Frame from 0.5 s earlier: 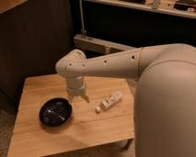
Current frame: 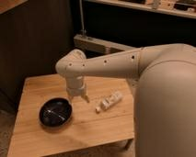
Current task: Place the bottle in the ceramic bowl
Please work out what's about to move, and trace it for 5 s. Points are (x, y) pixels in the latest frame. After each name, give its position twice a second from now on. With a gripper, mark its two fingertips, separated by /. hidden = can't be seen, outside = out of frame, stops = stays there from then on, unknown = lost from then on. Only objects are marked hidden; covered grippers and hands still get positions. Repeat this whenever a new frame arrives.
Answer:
robot's right gripper: (69, 102)/(88, 100) (69, 102)/(88, 100) (69, 102)/(88, 100) (69, 102)/(88, 100) (76, 93)/(94, 94) (91, 86)/(107, 90) (102, 90)/(117, 98) (107, 94)/(121, 103) (107, 93)/(120, 102) (105, 92)/(118, 100) (104, 97)/(114, 103)

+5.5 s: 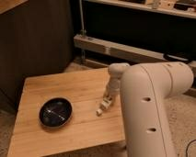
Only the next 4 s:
white plastic bottle: (107, 102) (91, 97) (74, 92) (58, 87) (50, 89) (53, 94) (57, 99) (57, 102) (52, 107)
robot's right gripper: (108, 100)/(109, 101) (101, 97)/(102, 97) (82, 86)/(83, 86) (59, 81)/(60, 81) (47, 85)/(48, 85) (52, 91)/(55, 90) (47, 97)/(59, 90) (47, 102)/(65, 91) (48, 104)/(66, 93)

